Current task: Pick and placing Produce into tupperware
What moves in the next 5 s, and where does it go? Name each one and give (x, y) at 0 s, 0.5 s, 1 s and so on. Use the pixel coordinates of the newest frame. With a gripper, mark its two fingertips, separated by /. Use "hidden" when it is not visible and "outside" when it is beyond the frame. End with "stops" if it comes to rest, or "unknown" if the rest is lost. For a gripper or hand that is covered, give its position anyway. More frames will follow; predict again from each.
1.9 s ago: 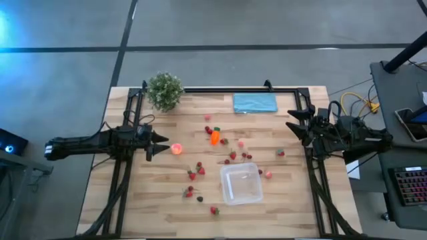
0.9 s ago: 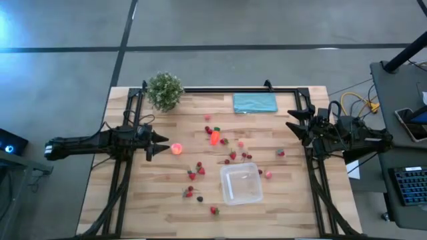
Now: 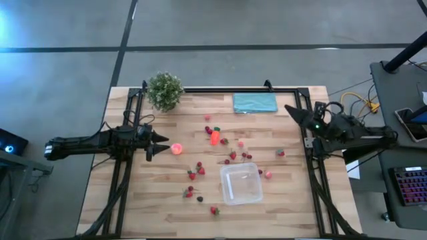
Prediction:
red strawberry: (280, 153) (280, 153) (280, 153) hidden hidden hidden hidden hidden hidden hidden (242, 190)
robot's right gripper: (284, 106)/(284, 106) (270, 113)/(272, 111) (285, 136)/(297, 132) (279, 153)/(291, 147) (277, 157)/(288, 150) (275, 156)/(283, 151) (278, 155)/(282, 152) (269, 156)/(273, 153) (250, 171)/(252, 165) (247, 184)/(251, 173) (271, 172)/(278, 162)

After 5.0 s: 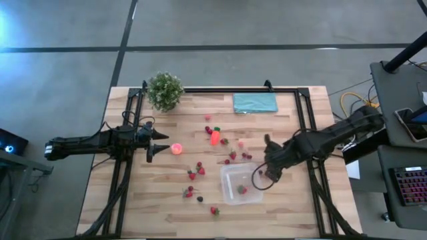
robot's right gripper: (271, 172)/(278, 162) (270, 170)/(276, 159) (269, 180)/(274, 169) (268, 179)/(273, 169) (268, 180)/(272, 174) (265, 177)/(271, 171) (263, 176)/(272, 171) (264, 176)/(270, 172) (263, 178)/(266, 175) (263, 178)/(265, 176) (247, 182)/(251, 175)

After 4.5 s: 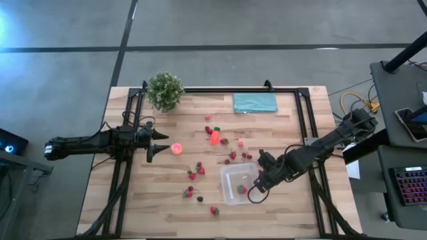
robot's right gripper: (263, 178)/(265, 176) (247, 182)/(251, 175) (262, 179)/(266, 165) (265, 178)/(268, 167) (264, 183)/(266, 173) (267, 174)/(267, 164) (263, 175)/(262, 165) (259, 176)/(258, 166) (259, 176)/(258, 169) (259, 174)/(259, 170) (262, 161)/(263, 158)

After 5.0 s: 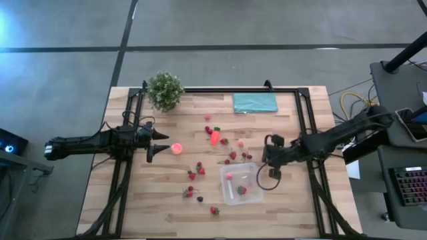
robot's right gripper: (262, 161)/(263, 158) (259, 171)/(259, 166) (265, 167)/(265, 162) (269, 176)/(268, 166) (265, 183)/(263, 171) (263, 185)/(261, 174) (262, 183)/(260, 174) (261, 181)/(260, 176) (263, 176)/(263, 173) (268, 167)/(268, 163) (253, 168)/(254, 164)

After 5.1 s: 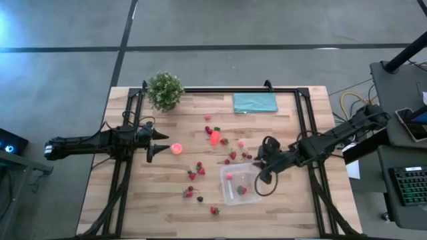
dark red cherry: hidden (261, 169) hidden hidden hidden hidden hidden hidden hidden hidden (240, 182)
robot's right gripper: (253, 163)/(254, 159) (272, 167)/(275, 158) (266, 174)/(266, 163) (259, 173)/(260, 163) (260, 171)/(260, 165) (260, 169)/(260, 167) (264, 166)/(264, 164) (260, 160)/(260, 158) (250, 174)/(250, 172) (240, 183)/(240, 181) (235, 180)/(237, 170)

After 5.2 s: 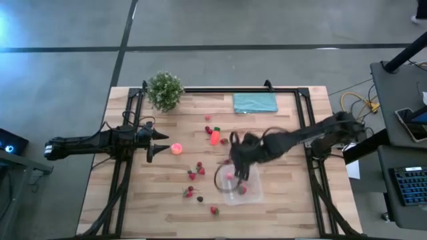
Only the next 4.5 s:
robot's right gripper: (235, 165)/(238, 154) (254, 149)/(257, 140) (252, 156)/(252, 147) (252, 160)/(252, 150) (251, 164)/(249, 155) (250, 161)/(248, 153) (249, 158)/(249, 155) (249, 154)/(249, 152) (247, 150)/(247, 147) (241, 171)/(241, 168)

